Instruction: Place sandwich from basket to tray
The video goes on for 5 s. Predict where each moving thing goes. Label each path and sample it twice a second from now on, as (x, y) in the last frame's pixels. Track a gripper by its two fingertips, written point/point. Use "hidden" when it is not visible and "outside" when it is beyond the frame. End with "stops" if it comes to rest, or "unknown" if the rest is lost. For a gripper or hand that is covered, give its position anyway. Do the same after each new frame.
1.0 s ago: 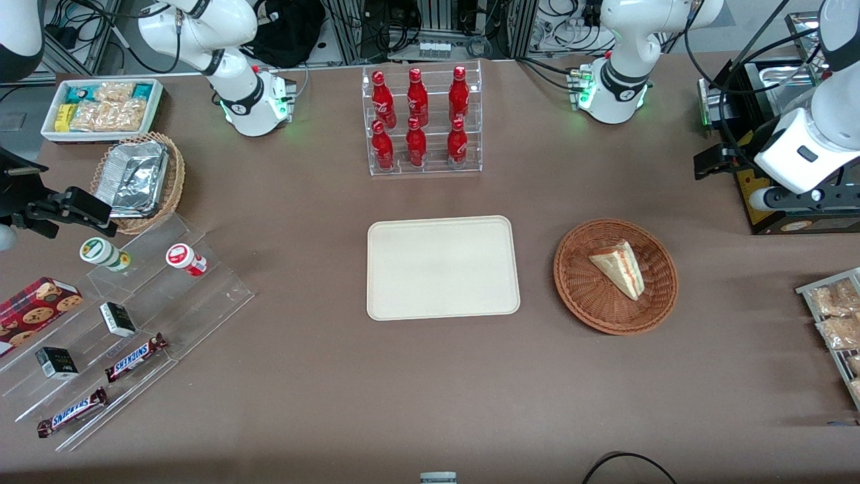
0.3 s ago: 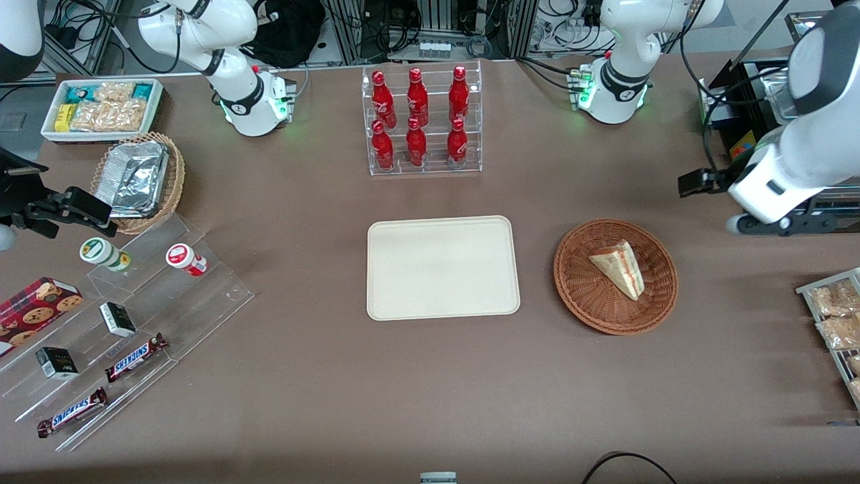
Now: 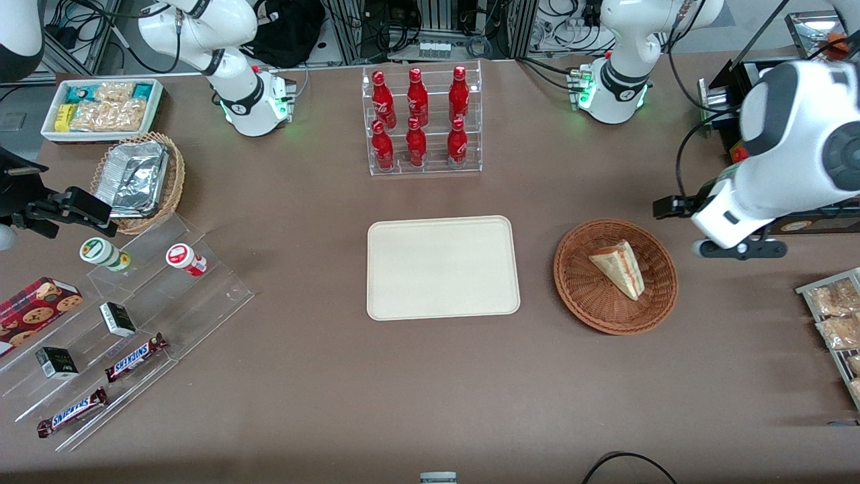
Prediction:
triangular sandwich: (619, 268) (619, 268) (619, 268) (619, 268) (620, 267) (622, 265) (623, 264) (617, 262) (572, 259) (503, 268) (467, 270)
gripper: (660, 215)/(707, 214) (632, 240)/(673, 240) (621, 249)/(658, 239) (613, 258)/(642, 237) (612, 265)/(634, 240) (608, 269)/(628, 246) (614, 263)/(620, 257) (619, 247)/(625, 242) (564, 235)/(570, 233) (498, 244)/(504, 242) (454, 250)/(460, 249)

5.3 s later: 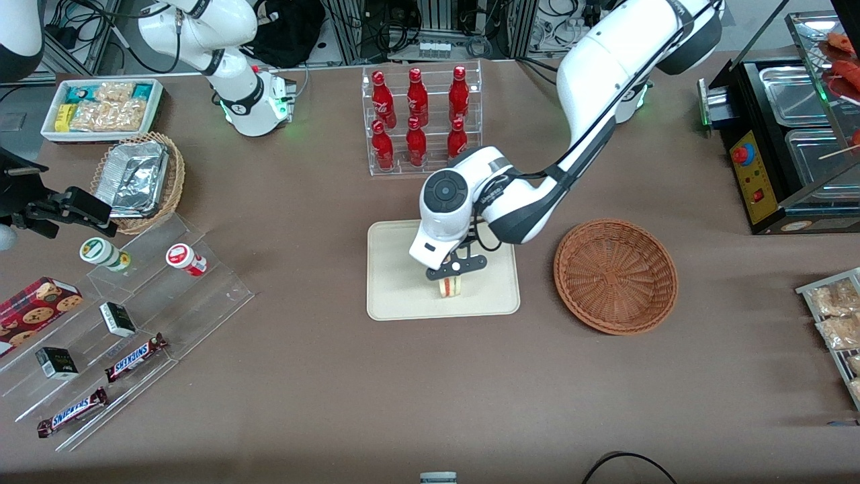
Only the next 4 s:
gripper: (444, 253)/(449, 252) (440, 256)/(446, 255) (441, 259)/(449, 257) (431, 260)/(465, 251) (472, 253)/(511, 237) (520, 261)/(559, 243) (571, 264)/(613, 246) (607, 226)/(654, 214) (643, 197)/(693, 193)

